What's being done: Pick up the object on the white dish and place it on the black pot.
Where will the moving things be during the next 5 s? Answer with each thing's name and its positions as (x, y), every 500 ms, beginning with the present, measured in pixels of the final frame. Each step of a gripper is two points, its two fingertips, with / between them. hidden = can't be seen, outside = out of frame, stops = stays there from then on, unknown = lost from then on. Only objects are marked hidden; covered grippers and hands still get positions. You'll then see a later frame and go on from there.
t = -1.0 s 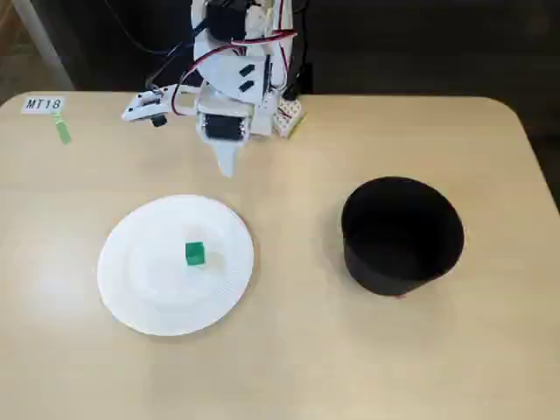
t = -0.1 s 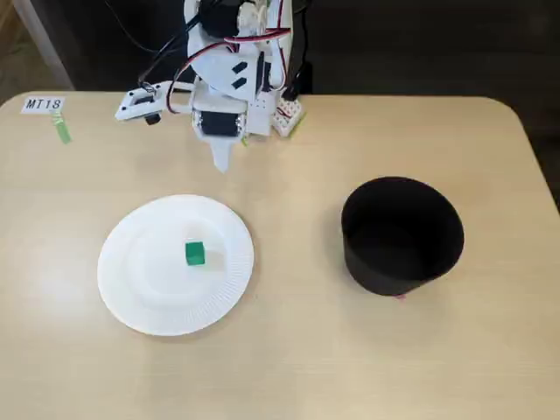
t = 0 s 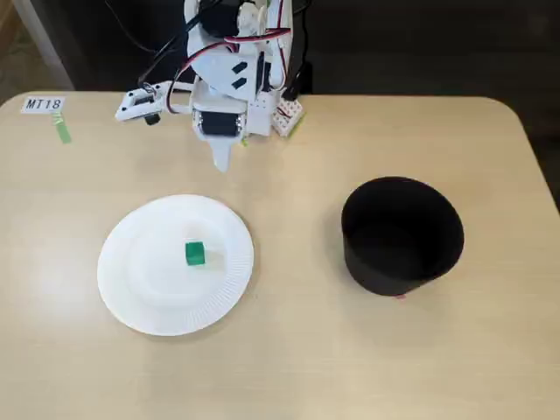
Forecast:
small green cube: (195, 254) (195, 254) (195, 254) (195, 254) (195, 254) (210, 245) (247, 223) (284, 200) (328, 196) (377, 204) (416, 261)
gripper: (223, 170)/(223, 170) (220, 180)/(220, 180) (214, 198)/(214, 199) (202, 209)/(203, 234) (201, 219)/(199, 257) (200, 229)/(196, 267) (195, 241)/(193, 252) (224, 216)/(223, 225) (376, 191)/(384, 193) (403, 206)/(413, 208) (407, 210)/(437, 216)

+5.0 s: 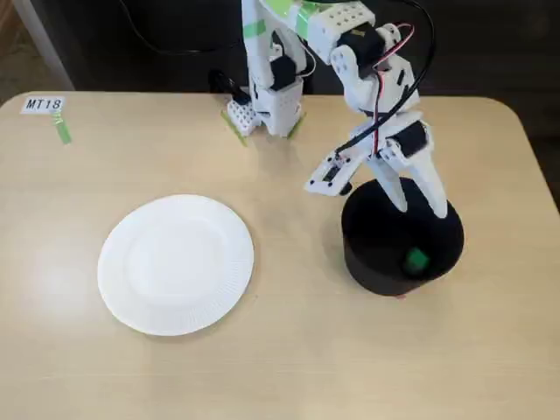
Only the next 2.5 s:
small green cube: (416, 261) (376, 268) stops
gripper: (407, 210)/(437, 216) (385, 199)/(388, 199) (272, 145)/(272, 145) (268, 163)/(268, 163) (270, 186)/(270, 186) (269, 191)/(269, 191)

